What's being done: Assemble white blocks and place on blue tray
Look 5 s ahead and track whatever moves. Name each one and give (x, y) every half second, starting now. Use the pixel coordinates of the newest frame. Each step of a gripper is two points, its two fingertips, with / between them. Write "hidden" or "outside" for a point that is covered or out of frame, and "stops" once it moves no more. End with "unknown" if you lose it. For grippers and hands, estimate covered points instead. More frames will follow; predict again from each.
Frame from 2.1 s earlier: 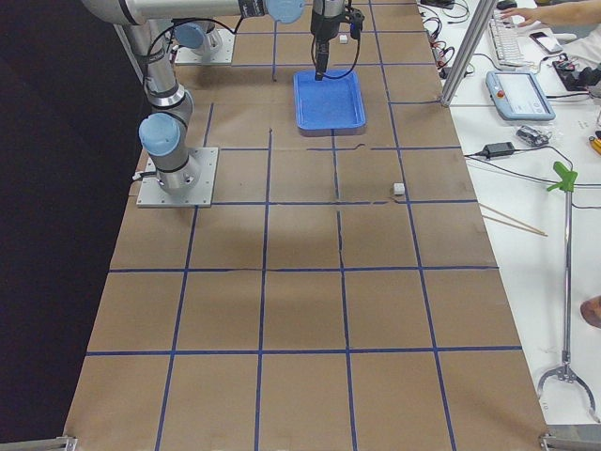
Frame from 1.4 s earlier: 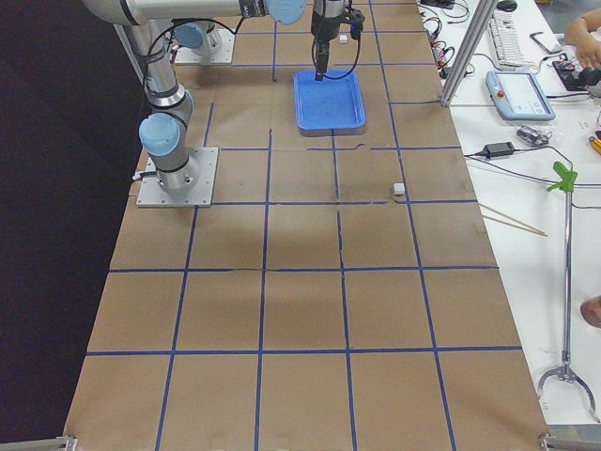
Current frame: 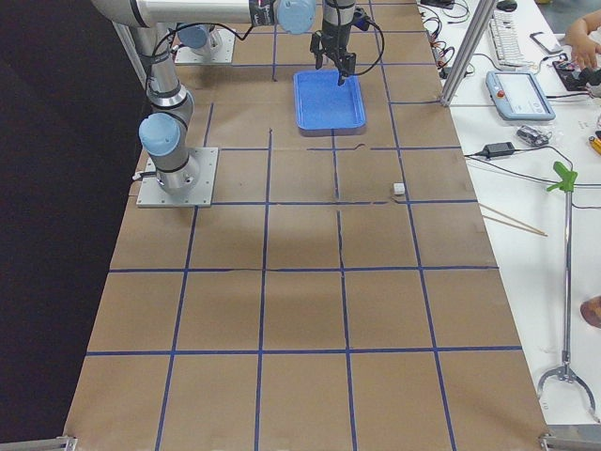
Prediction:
small white block: hidden hidden hidden (344, 39) (344, 39) (344, 39) (344, 39) (344, 50) (345, 63) (337, 78) (328, 92)
robot's left gripper: outside outside (344, 11)/(343, 21) (346, 26)/(345, 36) (345, 34)/(343, 42) (345, 37)/(343, 44) (346, 39)/(345, 43) (350, 41)/(349, 45) (350, 61)/(345, 65) (340, 83)/(332, 84) (331, 96)/(323, 97)
robot's right gripper: (322, 75)/(346, 88) (343, 100)/(372, 105) (386, 123)/(417, 125) (397, 142)/(425, 141) (388, 155)/(415, 153) (391, 171)/(417, 171) (390, 183)/(415, 182) (386, 189)/(411, 187) (388, 188)/(410, 187) (393, 188)/(404, 187) (396, 186)/(406, 186)

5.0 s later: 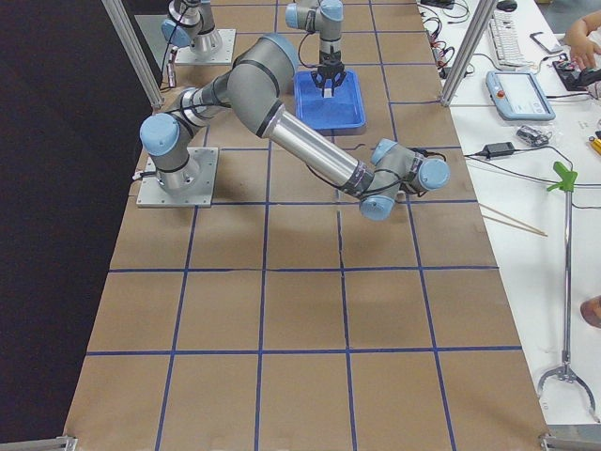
small white block: (399, 189) (395, 170) (385, 153) (361, 139) (350, 121) (341, 106) (339, 102) (336, 99) (332, 100) (329, 102) (326, 103)
small white block: (328, 92) (326, 96) (324, 99) hidden hidden hidden hidden hidden hidden hidden (324, 104)
robot's left gripper: (331, 96)/(323, 96) (329, 101)/(321, 101) (332, 100)/(317, 100) (333, 75)/(312, 75) (321, 15)/(299, 17) outside outside outside outside stops
robot's right gripper: (396, 187)/(405, 186) (399, 173)/(409, 172) (378, 151)/(388, 150) (349, 134)/(359, 133) (337, 121)/(346, 120) (334, 96)/(343, 96) (331, 96)/(339, 95) (332, 98)/(340, 98) (327, 102)/(336, 102) (325, 102)/(333, 102) (322, 104)/(330, 103)

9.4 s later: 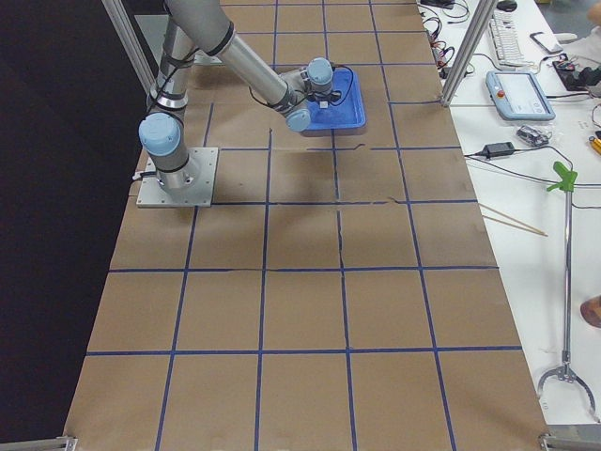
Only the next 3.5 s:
robot's right gripper: (319, 102)/(328, 103) (318, 102)/(329, 102) (316, 100)/(335, 101) (319, 94)/(340, 97) (324, 86)/(343, 97) (330, 81)/(340, 99) (326, 72)/(328, 91) (320, 65)/(320, 84)

